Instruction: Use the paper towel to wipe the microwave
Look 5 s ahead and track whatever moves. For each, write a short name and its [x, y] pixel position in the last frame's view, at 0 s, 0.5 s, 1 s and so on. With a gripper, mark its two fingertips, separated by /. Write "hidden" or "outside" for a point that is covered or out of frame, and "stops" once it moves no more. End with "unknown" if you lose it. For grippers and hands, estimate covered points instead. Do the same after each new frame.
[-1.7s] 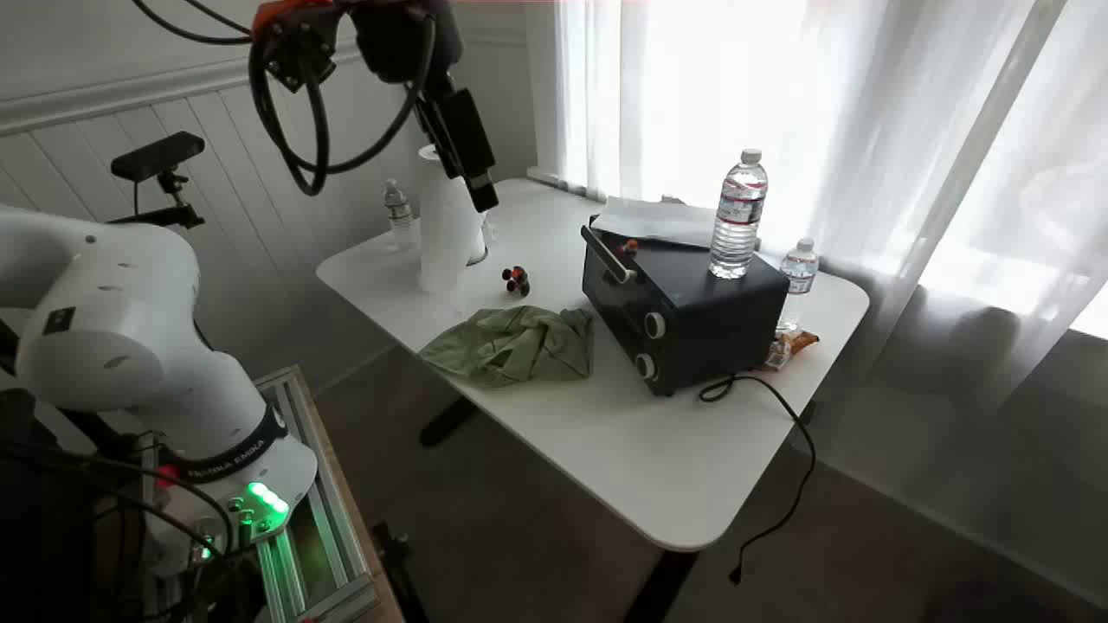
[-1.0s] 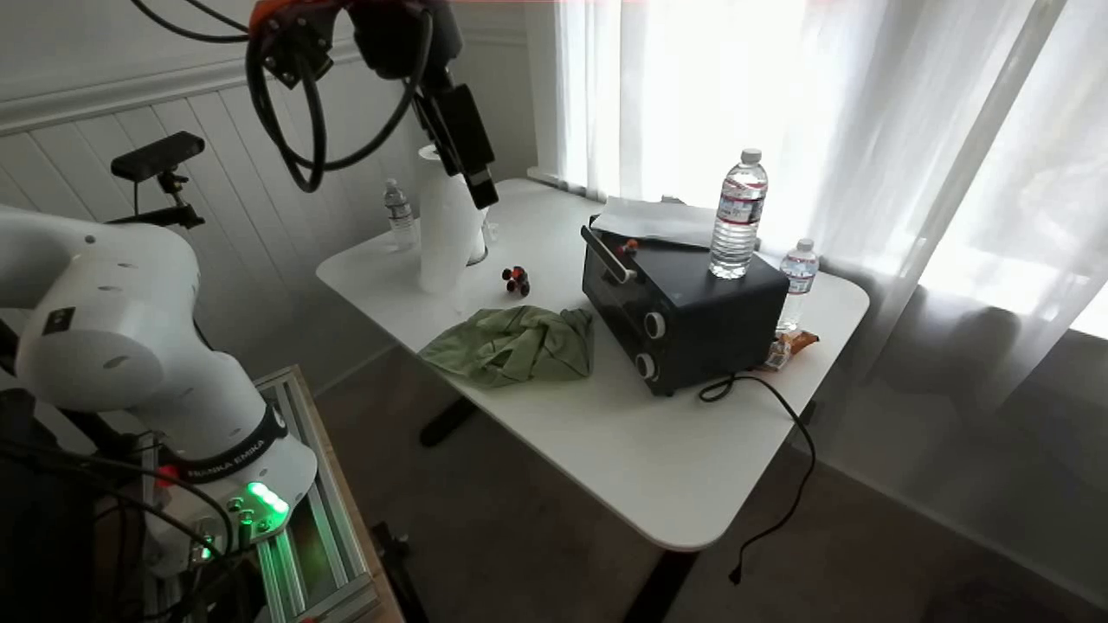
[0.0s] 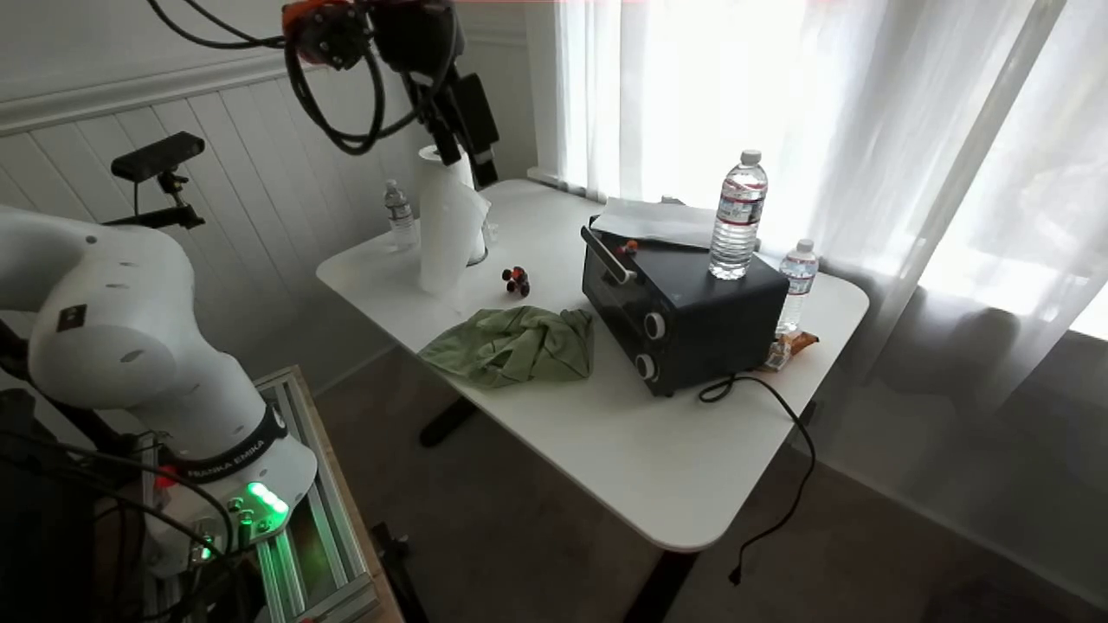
gripper: [490, 182]/[458, 163] [524, 148]/[486, 142] [599, 140]/[553, 137] [599, 140]/[553, 138] [600, 141]/[554, 139] [616, 149]/[570, 148] [631, 164]/[586, 162] [646, 174]/[601, 171] [649, 192]/[603, 189] [653, 214]/[609, 210] [657, 220]/[617, 214]

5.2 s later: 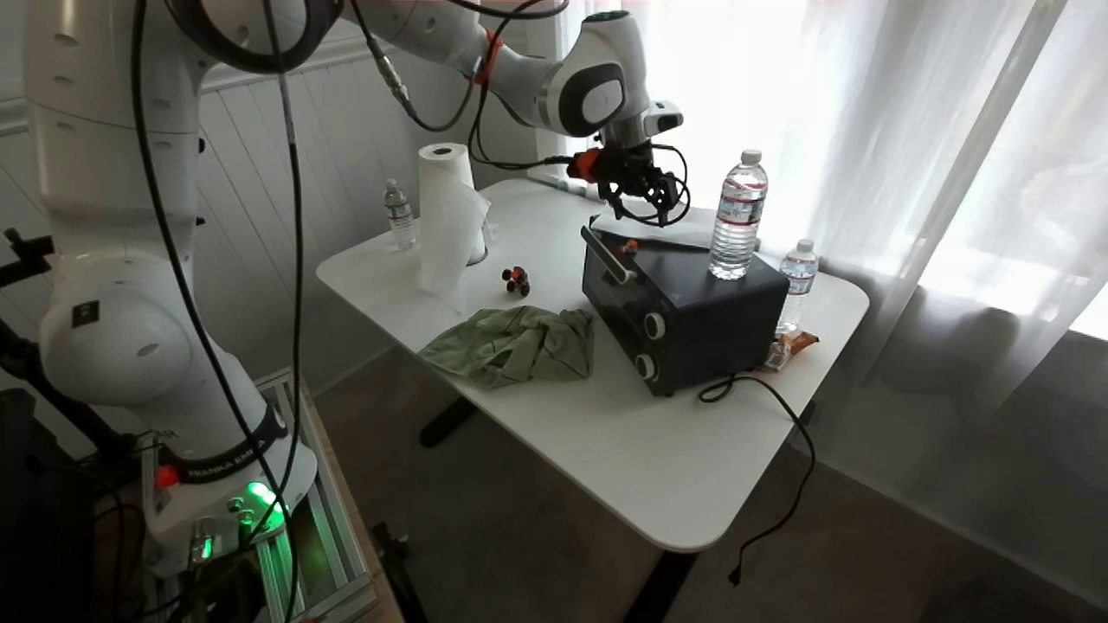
white paper towel sheet: [660, 223] [662, 225] [665, 223] [659, 218] [659, 216] [670, 211] [678, 202] [671, 193] [675, 190] [696, 199] [701, 215]
gripper: [662, 224]/[622, 218] [663, 233]/[638, 228] [654, 228]/[649, 228] [636, 220]/[635, 220] [637, 220]/[635, 220] [651, 215]/[650, 214] [657, 202]/[656, 202] [636, 200]/[634, 199] [648, 173]/[646, 173] [689, 181]/[686, 181] [688, 216]/[685, 216]

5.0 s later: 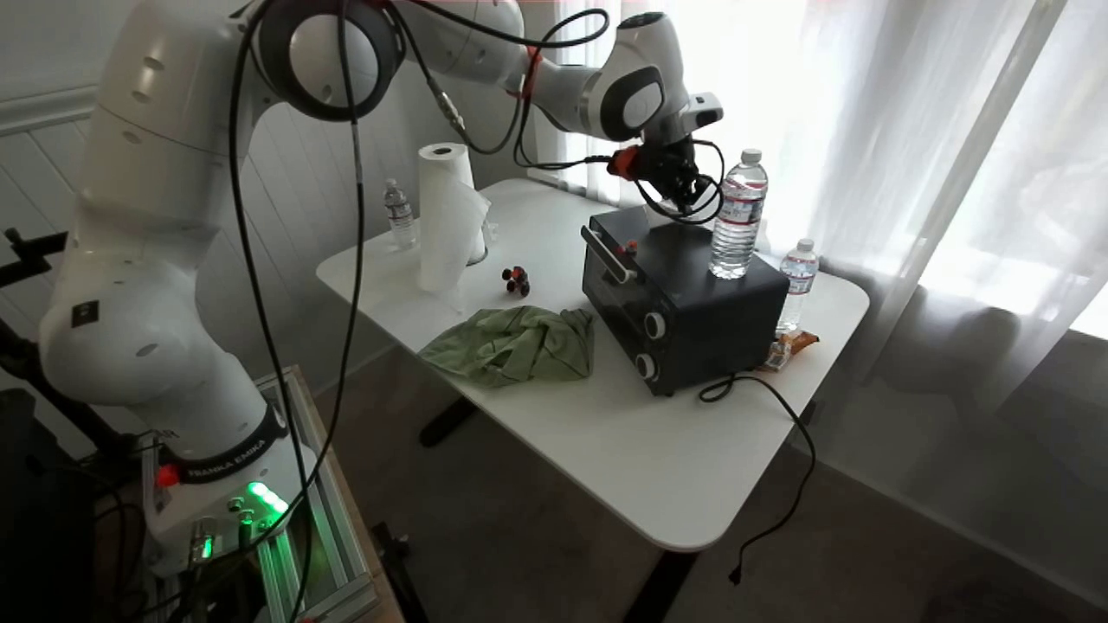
white paper towel sheet: [701, 215] [674, 226] [654, 220] [636, 213] [650, 198] [671, 209] [671, 223] [665, 224] [656, 220] [640, 208] [634, 201]
gripper: [688, 216]/[685, 216] [660, 226]/[658, 226] [624, 223]/[622, 222] [603, 214]/[602, 213] [624, 189]/[622, 189] [658, 199]/[657, 199] [658, 222]/[656, 222] [646, 228]/[645, 228] [625, 223]/[624, 223] [599, 214]/[598, 213] [610, 187]/[609, 187]

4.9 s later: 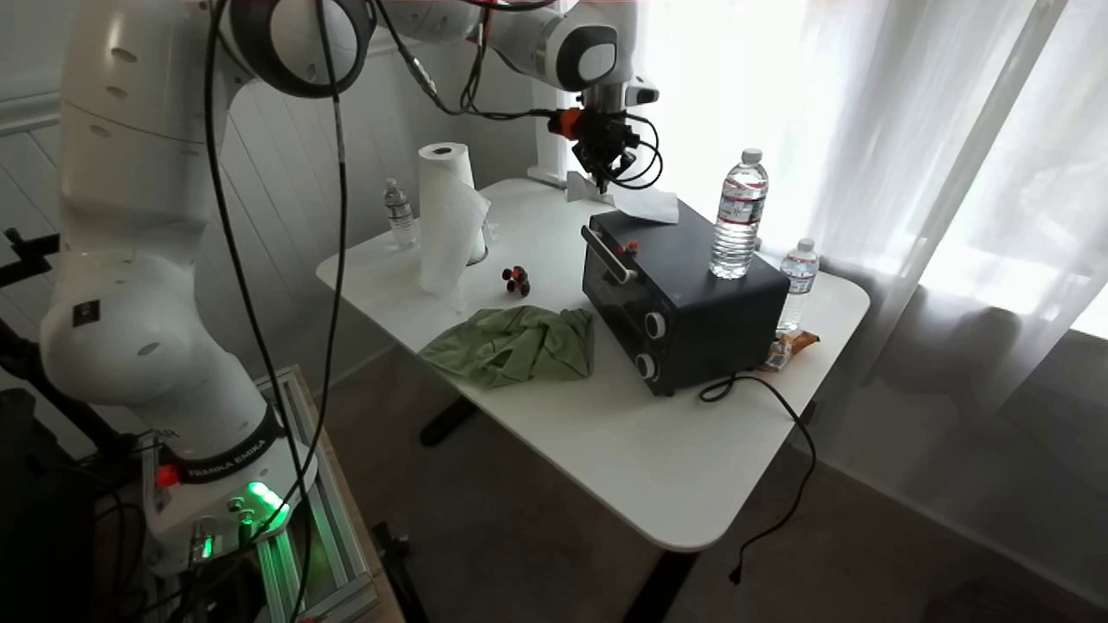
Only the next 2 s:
white paper towel sheet: [628, 199] [651, 205] [673, 211] [675, 222] [670, 222]
gripper: [603, 193]/[602, 193] [643, 180]/[642, 179] [665, 198]/[664, 198] [664, 220]/[662, 220] [669, 218]/[646, 213]

